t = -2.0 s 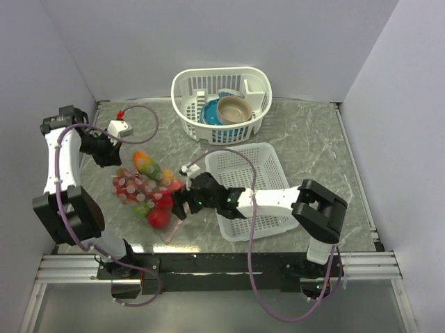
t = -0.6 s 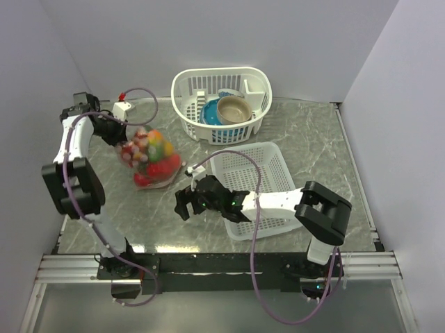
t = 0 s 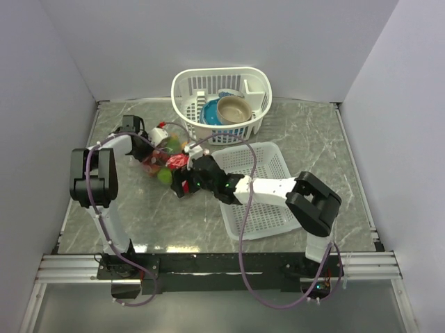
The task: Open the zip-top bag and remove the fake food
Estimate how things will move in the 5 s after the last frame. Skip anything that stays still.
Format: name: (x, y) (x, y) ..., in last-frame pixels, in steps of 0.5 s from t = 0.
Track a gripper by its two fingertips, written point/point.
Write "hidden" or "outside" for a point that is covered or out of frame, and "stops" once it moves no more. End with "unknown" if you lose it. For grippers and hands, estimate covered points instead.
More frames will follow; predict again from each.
clear zip-top bag: (163, 161) (163, 164) (159, 164) (158, 164) stops
white rectangular perforated basket: (255, 190) (260, 189) (263, 188) (270, 188) (277, 188) (283, 188) (287, 188) (289, 188) (288, 188) (288, 188) (294, 188)
red apple: (185, 185) (196, 189) (212, 200) (222, 201) (227, 183) (236, 181) (242, 184) (242, 185) (241, 185) hidden hidden
red tomato: hidden (188, 165) hidden (193, 176) hidden hidden hidden hidden (268, 170) hidden (275, 180)
red bell pepper: (177, 162) (175, 163) (174, 165) (177, 165) (190, 167) (195, 167) stops
small orange: (185, 147) (188, 150) (186, 153) (184, 154) stops
bunch of small red fruit: (154, 162) (151, 166) (148, 168) (143, 168) (144, 173) stops
orange-green mango: (171, 144) (171, 147) (166, 147) (158, 147) (155, 149) stops
robot's left gripper: (144, 156)/(144, 156) (134, 157)/(134, 157) (130, 159)/(130, 159) (124, 163)/(124, 163) (121, 172)/(121, 172) stops
robot's right gripper: (172, 186)/(190, 175) (183, 189)/(201, 178) (187, 188)/(204, 176) (198, 195)/(217, 182) (212, 199)/(231, 185) (222, 207)/(240, 194) (218, 194)/(233, 184) (265, 159)/(286, 162) (241, 161)/(266, 158) (213, 187)/(233, 176) (226, 190)/(246, 180)

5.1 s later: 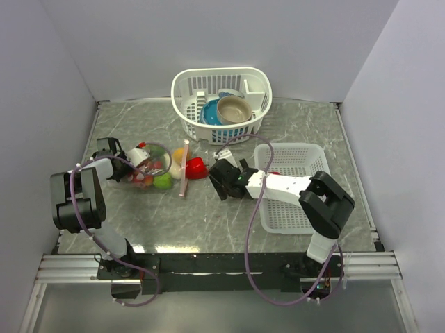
clear zip-top bag: (156, 167) (156, 167) (156, 167) (157, 168) (158, 169) (159, 168) (160, 166) (160, 167) (163, 167) stops
red tomato: (275, 180) hidden hidden (276, 185) (278, 186) (281, 185) stops
red bell pepper: (197, 168) (197, 168) (197, 168) (197, 168) (198, 168) (198, 169) (199, 169) (200, 175) (207, 195) (209, 200) (208, 200)
small orange: (181, 155) (181, 155) (181, 155) (182, 156) (182, 157) (183, 156) (183, 156) (186, 158) (194, 173) (199, 181) hidden
white radish with green leaves: (173, 165) (173, 165) (173, 165) (173, 165) (173, 166) (174, 165) (174, 164) (176, 165) (178, 166) (181, 168) (183, 168)
bunch of small red fruit: (144, 174) (144, 174) (144, 174) (144, 174) (146, 176) (147, 175) (148, 173) (149, 172) (149, 172) (152, 173) (154, 174)
round green fruit: (163, 180) (163, 180) (163, 180) (163, 181) (165, 182) (165, 181) (166, 181) (167, 182) (167, 183) (170, 184) (172, 184)
orange-green mango: (154, 150) (154, 150) (154, 150) (154, 150) (155, 152) (156, 151) (157, 150) (159, 150) (162, 153) (164, 154) (165, 155)
robot's left gripper: (120, 173)/(120, 173) (120, 173)/(120, 173) (120, 174)/(120, 174) (120, 175)/(120, 175) (121, 176)/(121, 176) (121, 176)/(121, 176) (126, 174)/(126, 174) (131, 171)/(131, 171) (129, 167)/(129, 167) (134, 169)/(134, 169) (135, 171)/(135, 171)
robot's right gripper: (227, 191)/(247, 181) (228, 191)/(241, 185) (233, 167)/(248, 163) (270, 173)/(293, 176) (242, 158)/(265, 157) (196, 167)/(215, 157) (186, 173)/(200, 159) (187, 174)/(200, 163) (206, 197)/(218, 188) (210, 194)/(229, 183) (201, 198)/(223, 193)

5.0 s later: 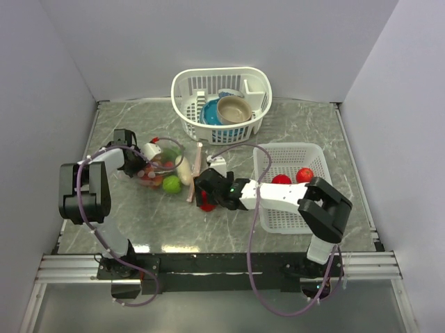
red tomato: (282, 184) (282, 184) (282, 184) (282, 184) hidden (298, 204) (293, 211) (290, 214) (290, 212) (288, 213) (285, 213)
red bell pepper: (208, 200) (207, 197) hidden hidden hidden (288, 164) stops
small orange: hidden (202, 170) (202, 170) (204, 176) (204, 180) (203, 181) (202, 181) hidden hidden hidden (274, 176)
robot's left gripper: (135, 171)/(135, 171) (135, 172)/(135, 172) (135, 172)/(135, 172) (136, 173)/(136, 173) (135, 173)/(135, 173) (129, 172)/(129, 172) (128, 172)/(128, 172) (131, 172)/(131, 172) (127, 165)/(141, 169) (141, 174)/(141, 174) (136, 168)/(136, 168)
robot's right gripper: (200, 197)/(223, 193) (197, 198)/(219, 197) (205, 198)/(217, 196) (234, 162)/(249, 163) (264, 176)/(287, 183) (210, 168)/(232, 161) (193, 181)/(211, 170) (198, 189)/(211, 181) (209, 175)/(224, 168) (266, 162)/(285, 167) (248, 166)/(273, 167)

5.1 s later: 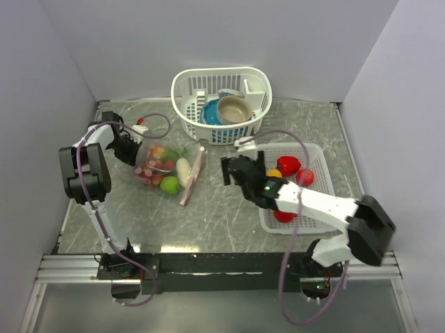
clear zip-top bag: (166, 170) (162, 170) (163, 173) (166, 180) (166, 182) (168, 182) stops
white radish with green leaves: (183, 169) (181, 170) (183, 177) (186, 186) (191, 187) hidden hidden (269, 163) (284, 183) (284, 189) (284, 189)
bunch of small red fruit: (152, 173) (150, 170) (153, 174) (155, 180) (156, 181) stops
round green fruit: (170, 185) (165, 185) (167, 189) (168, 195) (169, 197) stops
orange-green mango: (163, 154) (163, 153) (167, 156) (169, 162) (171, 164) stops
robot's left gripper: (135, 164)/(135, 164) (137, 160)/(137, 160) (142, 166)/(142, 166) (145, 174)/(145, 174) stops
robot's right gripper: (229, 170)/(253, 166) (201, 172)/(221, 165) (186, 175)/(207, 167) (174, 184)/(194, 175) (189, 197)/(210, 189) (193, 199)/(209, 193) (212, 194)/(225, 190) (260, 183)/(274, 186) (242, 185)/(267, 185) (204, 201)/(222, 191) (187, 195)/(204, 184)

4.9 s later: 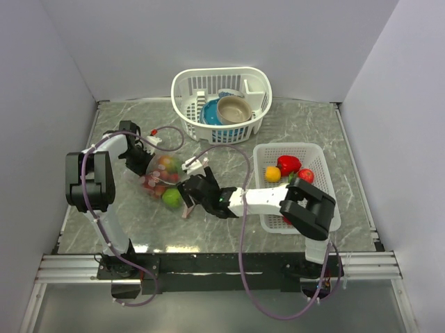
clear zip-top bag: (171, 182) (170, 183) (167, 185) (162, 190) (160, 193) (161, 195) (162, 197) (163, 198) (163, 196) (161, 190) (161, 192)
bunch of small red fruit: (158, 182) (157, 182) (153, 184) (148, 186) (145, 188) (148, 189) stops
round green fruit: (172, 198) (170, 198) (166, 201) (159, 207) hidden hidden (154, 212) (154, 212) (156, 210) (163, 207) (161, 212)
orange-green mango: (171, 164) (171, 165) (171, 167) (172, 172) (174, 177) (177, 181) (179, 185) (180, 185) (179, 183) hidden (171, 177)
robot's left gripper: (145, 176)/(145, 176) (145, 176)/(145, 176) (145, 176)/(145, 176) (147, 176)/(147, 176) (151, 177)/(151, 177) stops
robot's right gripper: (188, 193)/(205, 183) (189, 198)/(206, 187) (169, 204)/(186, 189) (152, 209)/(169, 193) (146, 216)/(161, 200) (169, 210)/(174, 205) (181, 204)/(190, 197) (166, 224)/(175, 214) (163, 209)/(183, 196) (162, 193)/(183, 183) (169, 200)/(186, 193)

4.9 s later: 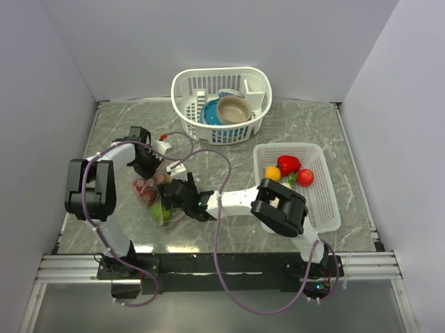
clear zip-top bag: (161, 191) (163, 195) (164, 195) (163, 194) (161, 191) (165, 189) (173, 189) (174, 191) stops
bunch of small red fruit: (148, 189) (153, 189) (153, 189) (151, 188) (149, 187) (151, 187) (167, 189) (189, 197) (212, 206) (222, 189) hidden
round green fruit: (161, 212) (161, 211) (161, 210) (158, 210) (158, 207) (163, 205) (181, 209) (192, 224) (202, 239) (202, 243) (202, 243)
robot's right gripper: (166, 197)/(184, 190) (186, 201)/(190, 199) (182, 205)/(195, 197) (169, 207)/(183, 196) (165, 197)/(180, 186) (172, 195)/(173, 195) (186, 196)/(186, 196) (207, 219)/(207, 219) (217, 206)/(217, 206) (261, 165)/(261, 165) (270, 167)/(295, 174)

